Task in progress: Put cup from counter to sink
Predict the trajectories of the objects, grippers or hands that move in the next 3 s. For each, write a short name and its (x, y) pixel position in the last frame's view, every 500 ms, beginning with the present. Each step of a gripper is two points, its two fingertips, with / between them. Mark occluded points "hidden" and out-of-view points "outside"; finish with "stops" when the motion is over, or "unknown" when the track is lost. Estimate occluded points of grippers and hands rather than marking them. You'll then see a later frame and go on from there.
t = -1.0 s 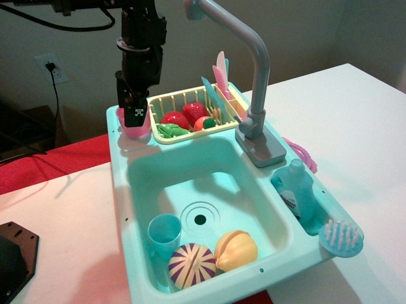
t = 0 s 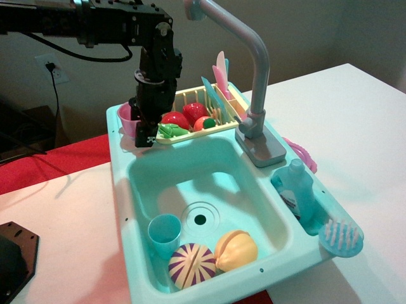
pink cup: (134, 120) (135, 117) (134, 115) (164, 103) (206, 141) (215, 180) (214, 206)
yellow toy onion: (236, 251) (236, 251) (236, 251) (236, 251) (236, 251) (236, 251) (245, 248)
black robot gripper: (143, 146)/(137, 127) (140, 141)/(138, 130) (138, 134)/(136, 125) (168, 124)/(166, 115) (208, 167)/(209, 156) (215, 206)/(217, 195) (211, 232)/(214, 221)

